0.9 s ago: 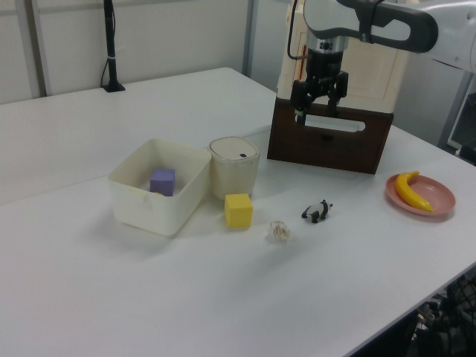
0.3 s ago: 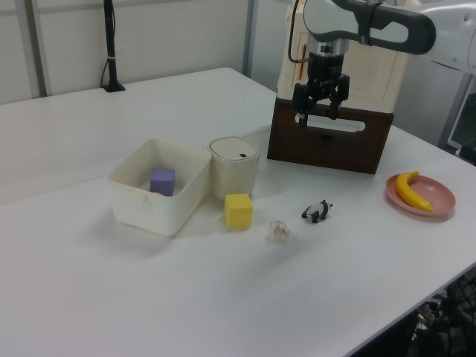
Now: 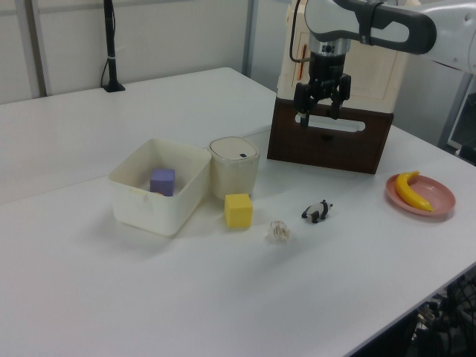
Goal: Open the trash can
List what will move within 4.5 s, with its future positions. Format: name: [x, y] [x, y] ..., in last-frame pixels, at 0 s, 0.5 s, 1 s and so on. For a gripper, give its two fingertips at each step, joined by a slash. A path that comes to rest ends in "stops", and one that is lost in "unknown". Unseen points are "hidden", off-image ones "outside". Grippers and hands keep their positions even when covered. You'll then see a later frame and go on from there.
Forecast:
small cream trash can: [234, 168] [234, 168] [234, 168] [234, 168] [234, 168] [234, 168] [234, 168] [234, 168] [233, 159] [233, 155]
gripper: [333, 118]/[305, 126] [333, 118]/[305, 126] [338, 118]/[310, 125] [342, 117]/[314, 124] [325, 128]/[298, 136] [295, 135]/[272, 143] [258, 136]/[257, 136] [239, 154]/[239, 154] [245, 144]/[243, 144] [293, 132]/[273, 140]

